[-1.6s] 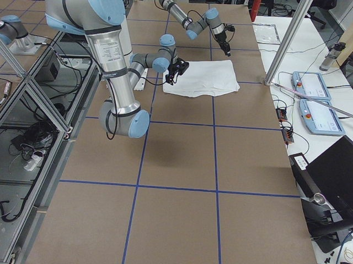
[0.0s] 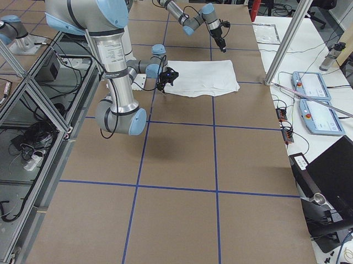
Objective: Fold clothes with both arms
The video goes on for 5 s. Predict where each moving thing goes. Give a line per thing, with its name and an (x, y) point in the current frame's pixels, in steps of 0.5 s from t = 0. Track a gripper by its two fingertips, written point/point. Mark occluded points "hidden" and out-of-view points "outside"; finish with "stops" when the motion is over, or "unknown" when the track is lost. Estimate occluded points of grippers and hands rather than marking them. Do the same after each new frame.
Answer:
robot's left gripper: (222, 52)/(225, 53) (222, 52)/(224, 53) (222, 52)/(224, 53) (222, 51)/(225, 52) (222, 51)/(224, 52) (217, 50)/(220, 50) (205, 51)/(207, 51) stops
robot's right gripper: (172, 86)/(164, 93) (171, 88)/(165, 93) (169, 90)/(168, 91) (169, 89)/(169, 89) (169, 88)/(169, 89) (168, 89)/(168, 89) (165, 89)/(164, 89) (170, 87)/(164, 91) (169, 88)/(163, 93) (168, 89)/(164, 93) (166, 91)/(166, 91)

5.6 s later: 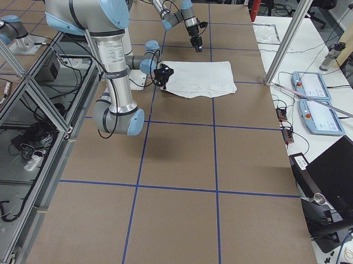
robot's left gripper: (198, 53)/(200, 53) (172, 58)/(175, 59) (159, 61)/(161, 63) (157, 62)/(159, 64) (157, 63)/(159, 64) (158, 63)/(159, 64) (158, 61)/(158, 61) (153, 56)/(153, 56) (172, 50)/(172, 50) (200, 52)/(200, 52) (214, 57)/(214, 57)
robot's right gripper: (165, 89)/(165, 89) (160, 88)/(160, 89) (159, 89)/(159, 89) (159, 89)/(159, 89) (159, 89)/(159, 89) (159, 88)/(159, 88) (158, 87)/(158, 88) (153, 85)/(152, 86) (172, 78)/(172, 78) (200, 81)/(200, 81) (217, 85)/(217, 85)

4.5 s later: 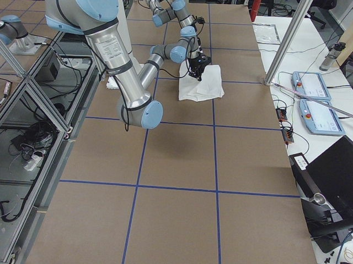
robot's left gripper: (201, 52)/(201, 52) (214, 57)/(214, 57) (223, 53)/(225, 54) (227, 46)/(227, 48) (228, 24)/(226, 27) (220, 6)/(218, 9) outside/(204, 1) outside outside/(196, 0) stops
robot's right gripper: (200, 81)/(200, 81) (217, 85)/(217, 85) (231, 89)/(228, 92) (243, 102)/(238, 111) (247, 130)/(247, 144) (232, 166)/(235, 185) (202, 168)/(204, 188) (194, 170)/(196, 189) (193, 173)/(196, 192) (188, 175)/(190, 194) (189, 169)/(192, 188)

